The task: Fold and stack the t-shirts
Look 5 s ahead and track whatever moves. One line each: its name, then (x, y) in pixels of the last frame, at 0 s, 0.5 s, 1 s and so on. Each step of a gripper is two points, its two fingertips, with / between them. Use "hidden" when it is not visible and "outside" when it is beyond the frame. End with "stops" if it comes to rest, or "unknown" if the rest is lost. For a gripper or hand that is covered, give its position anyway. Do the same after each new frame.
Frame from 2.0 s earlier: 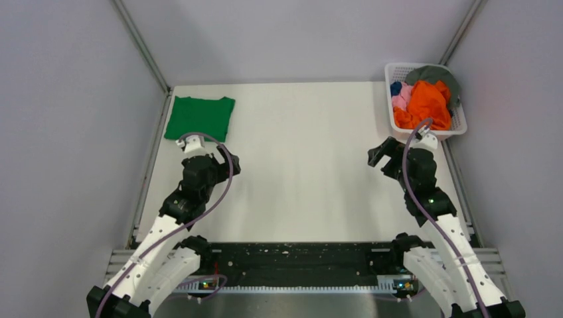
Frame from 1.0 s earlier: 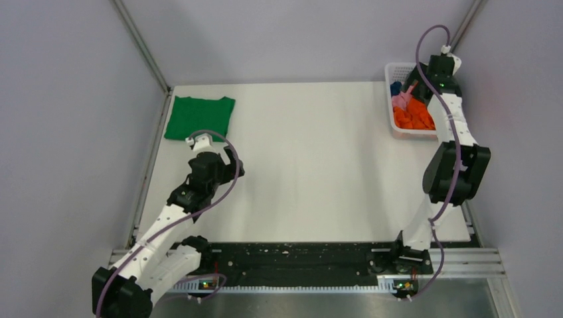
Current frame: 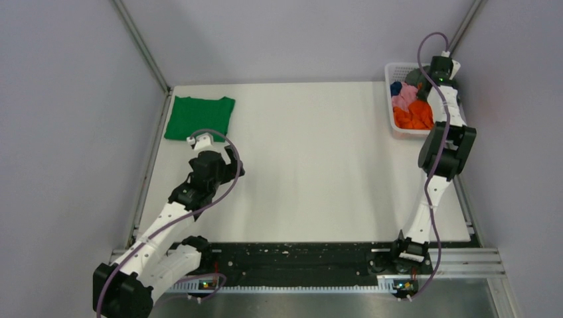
orange t-shirt: (424, 108) (421, 67) (296, 102) (281, 179) (292, 184) (292, 184) (293, 183) (295, 182) (302, 167) (296, 184) (295, 176)
robot's left gripper: (217, 171)/(241, 162) (217, 168)/(241, 160) (216, 168)/(239, 159) (214, 167)/(237, 158) (217, 196)/(238, 183) (228, 230)/(245, 218) (247, 223)/(247, 223) (243, 210)/(243, 210) (220, 153)/(220, 153) (174, 131)/(174, 131) (179, 67)/(179, 67)
robot's right gripper: (425, 100)/(425, 100) (433, 42)/(434, 43) (315, 48)/(316, 48) (335, 141)/(349, 142) (351, 147)/(376, 150) (315, 150)/(336, 141) (299, 146)/(316, 137) (315, 144)/(315, 144) (367, 109)/(367, 109) (430, 101)/(430, 101) (426, 96)/(426, 96)

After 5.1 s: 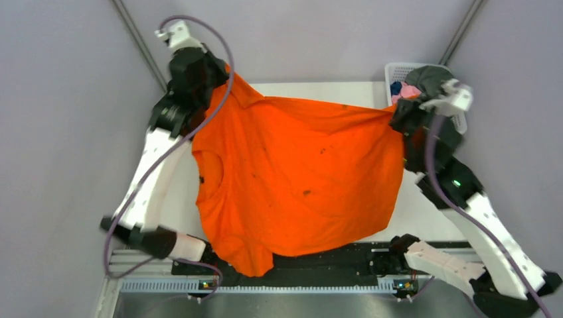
orange t-shirt: (295, 173) (299, 182) (300, 181) (300, 181) (300, 179) (299, 166) (299, 162) (299, 162) (300, 171) (301, 183) (301, 184)
robot's left gripper: (220, 63)/(220, 63) (238, 115)/(257, 106) (249, 110)/(268, 99) (263, 126)/(280, 115) (271, 105)/(286, 93) (271, 84)/(286, 71) (265, 109)/(284, 101) (245, 167)/(265, 157) (242, 206)/(261, 194) (244, 195)/(264, 182) (264, 127)/(283, 115)
robot's right gripper: (402, 98)/(402, 98) (360, 120)/(380, 128) (343, 122)/(365, 129) (331, 140)/(352, 145) (332, 144)/(353, 149) (335, 146)/(356, 151) (335, 147)/(356, 152) (337, 167)/(360, 172) (347, 187)/(370, 192) (346, 174)/(370, 179) (338, 174)/(362, 176)

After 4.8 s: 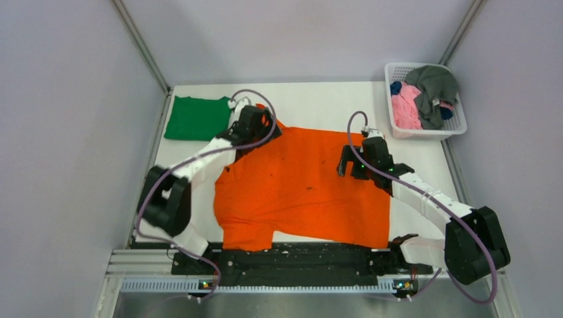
orange t-shirt: (301, 184) (301, 184) (301, 184) (301, 182) (301, 182) (301, 182) (301, 182) (301, 182) (301, 179) (299, 164) (300, 157)
robot's left gripper: (259, 142)/(279, 131) (271, 122)/(288, 111) (283, 115)/(297, 102) (287, 108)/(302, 96) (269, 122)/(287, 111) (280, 117)/(296, 106) (291, 96)/(306, 85) (249, 126)/(270, 116) (252, 145)/(272, 137) (246, 130)/(264, 119) (252, 136)/(272, 126)
robot's right gripper: (338, 168)/(362, 171) (339, 176)/(362, 179) (339, 179)/(362, 181) (340, 178)/(363, 180) (340, 179)/(363, 181) (340, 179)/(364, 181) (342, 179)/(366, 181) (352, 165)/(376, 170) (349, 152)/(372, 157) (346, 127)/(367, 133) (353, 130)/(376, 136)

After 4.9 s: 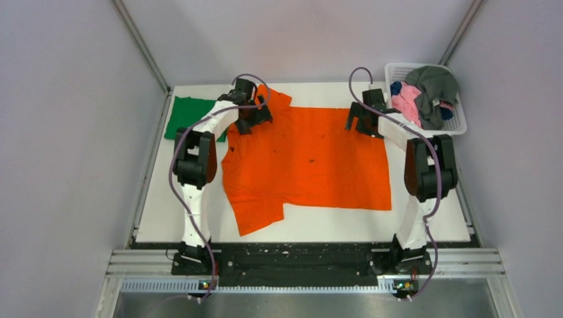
orange t-shirt: (300, 157) (300, 157) (300, 157) (300, 157) (300, 157) (300, 157) (300, 157) (303, 153) (304, 145) (304, 141) (304, 141)
robot's left gripper: (252, 132)/(271, 122) (237, 206)/(261, 198) (238, 230)/(248, 225) (244, 230)/(244, 229) (250, 225)/(250, 225) (251, 221)/(251, 221) (251, 218)/(251, 218) (260, 181)/(260, 181) (250, 146)/(250, 146) (252, 127)/(252, 127) (242, 127)/(263, 117)
robot's right gripper: (350, 129)/(372, 134) (366, 156)/(390, 167) (370, 157)/(393, 168) (372, 160)/(395, 172) (378, 194)/(395, 205) (379, 198)/(390, 207) (384, 202)/(384, 202) (382, 189)/(382, 189) (381, 171)/(382, 171) (384, 161)/(384, 162) (378, 146)/(397, 159)

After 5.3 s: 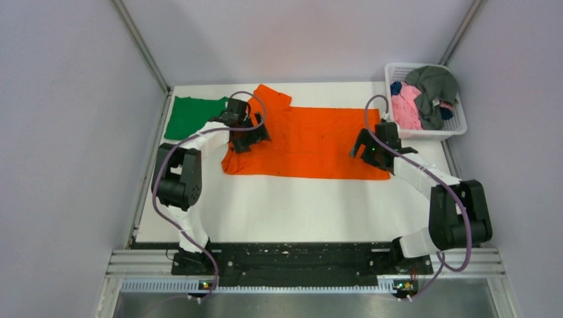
orange t-shirt: (304, 141) (304, 154) (303, 183) (302, 191) stops
robot's left gripper: (250, 149)/(270, 139) (251, 171)/(270, 160) (248, 211)/(267, 198) (236, 215)/(256, 201) (230, 179)/(253, 167) (237, 121)/(257, 114) (238, 130)/(250, 127) (242, 132)/(251, 130) (247, 130)/(247, 130) (251, 132)/(251, 132) (254, 139)/(254, 139)
robot's right gripper: (351, 153)/(372, 162) (346, 171)/(368, 179) (352, 197)/(374, 209) (354, 208)/(375, 222) (361, 176)/(383, 189) (360, 167)/(384, 178) (360, 170)/(385, 179) (361, 170)/(385, 179) (360, 152)/(384, 161) (369, 143)/(384, 148) (373, 148)/(383, 151)

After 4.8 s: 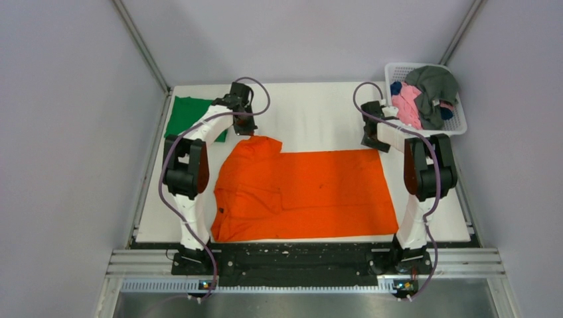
orange t-shirt: (302, 192) (302, 193) (302, 193) (303, 197) (304, 207) (305, 208) (305, 208) (305, 209) (307, 202) (312, 171) (305, 161)
robot's left gripper: (252, 134)/(252, 134) (255, 137)/(255, 137) (254, 141)/(254, 141) (251, 159)/(251, 159) (241, 178)/(241, 178) (237, 188)/(237, 188) (238, 221)/(241, 220) (236, 220)/(257, 209) (255, 196)/(276, 185) (286, 118)/(302, 105) (306, 107)/(315, 93)
robot's right gripper: (372, 146)/(384, 150) (373, 149)/(380, 151) (375, 152)/(375, 152) (382, 163)/(382, 163) (390, 169)/(390, 169) (392, 170)/(392, 170) (389, 177)/(394, 179) (375, 167)/(399, 177) (342, 184)/(362, 189) (322, 203)/(342, 203) (294, 210)/(312, 206)

